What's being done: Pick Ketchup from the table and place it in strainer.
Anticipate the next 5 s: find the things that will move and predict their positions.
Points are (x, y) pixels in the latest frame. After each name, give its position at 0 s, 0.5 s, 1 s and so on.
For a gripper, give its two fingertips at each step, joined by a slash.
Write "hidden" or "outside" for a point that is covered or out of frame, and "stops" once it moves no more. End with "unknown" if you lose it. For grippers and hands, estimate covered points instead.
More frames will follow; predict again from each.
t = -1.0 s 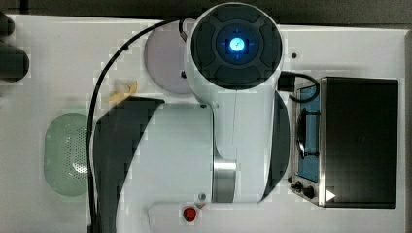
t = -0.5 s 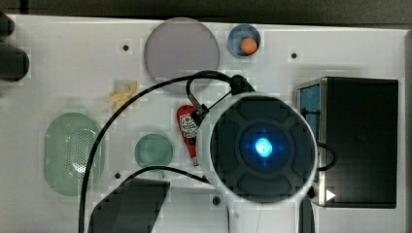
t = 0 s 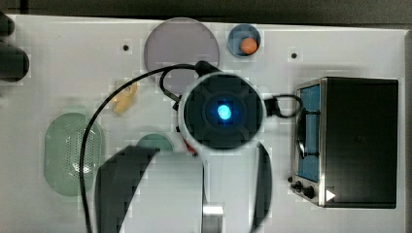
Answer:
red ketchup bottle: (189, 132) hidden hidden hidden hidden hidden hidden (134, 118) (80, 139) (68, 144) (85, 144)
gripper: (228, 134)/(191, 113) (214, 127)/(182, 128) (209, 122)/(180, 128) (206, 127)/(180, 132) (203, 136)/(181, 140) (203, 131)/(185, 135) (200, 114)/(177, 120) (140, 109)/(113, 114) (73, 153)/(49, 154) (67, 156)/(43, 156) (89, 147)/(58, 144)

